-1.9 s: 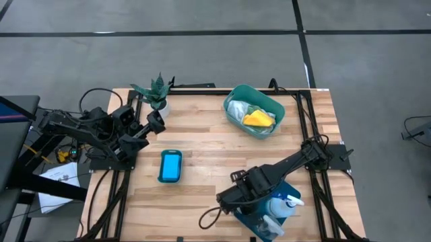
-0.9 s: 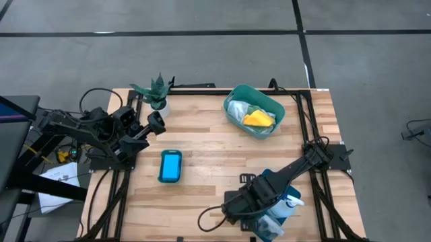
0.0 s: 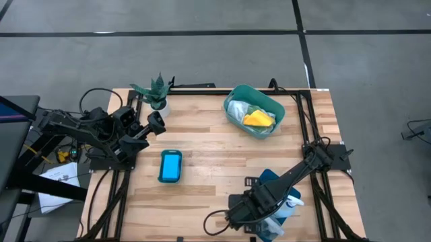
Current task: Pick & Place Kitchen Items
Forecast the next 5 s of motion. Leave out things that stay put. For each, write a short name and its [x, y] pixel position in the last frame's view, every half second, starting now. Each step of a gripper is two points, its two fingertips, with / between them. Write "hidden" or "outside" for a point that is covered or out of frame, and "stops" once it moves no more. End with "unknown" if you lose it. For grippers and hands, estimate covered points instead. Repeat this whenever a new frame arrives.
robot's left gripper: [165, 130]/[149, 144] [167, 131]/[150, 145] [167, 131]/[151, 145] [166, 132]/[150, 146] [166, 135]/[149, 148] [169, 137]/[153, 151] [174, 138]/[159, 151] [175, 136]/[162, 150] [183, 138]/[182, 143] [183, 139]/[183, 139] [172, 151]/[172, 151]
robot's right gripper: [248, 210]/[248, 204] [248, 211]/[248, 205] [248, 217]/[250, 201] [244, 212]/[247, 196] [223, 197]/[226, 185] [218, 181]/[218, 181] [207, 160]/[207, 160] [202, 139]/[202, 139] [212, 144]/[212, 144] [222, 137]/[222, 137] [218, 135]/[218, 135]

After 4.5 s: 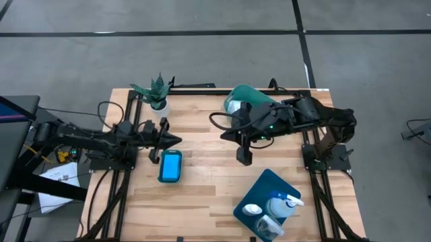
robot's left gripper: [183, 139]/[183, 139] [172, 151]/[172, 151] [167, 151]/[167, 151] [164, 149]/[164, 149] [167, 150]/[167, 150] [170, 152]/[170, 152] [173, 153]/[173, 154] stops
robot's right gripper: [222, 137]/[222, 137] [218, 135]/[218, 135] [217, 132]/[217, 132] [217, 129]/[217, 129] [214, 122]/[214, 122] [194, 92]/[194, 92] [183, 77]/[183, 77] [179, 98]/[179, 98] [185, 130]/[185, 130] [197, 149]/[197, 149] [225, 150]/[225, 150]

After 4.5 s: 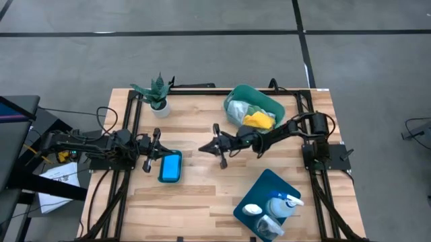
robot's right gripper: [197, 149]/[197, 149] [225, 150]/[225, 150] [246, 147]/[246, 147] [252, 146]/[252, 146] [259, 150]/[259, 150] [270, 149]/[270, 149] [272, 149]/[272, 149] [271, 141]/[271, 141] stops

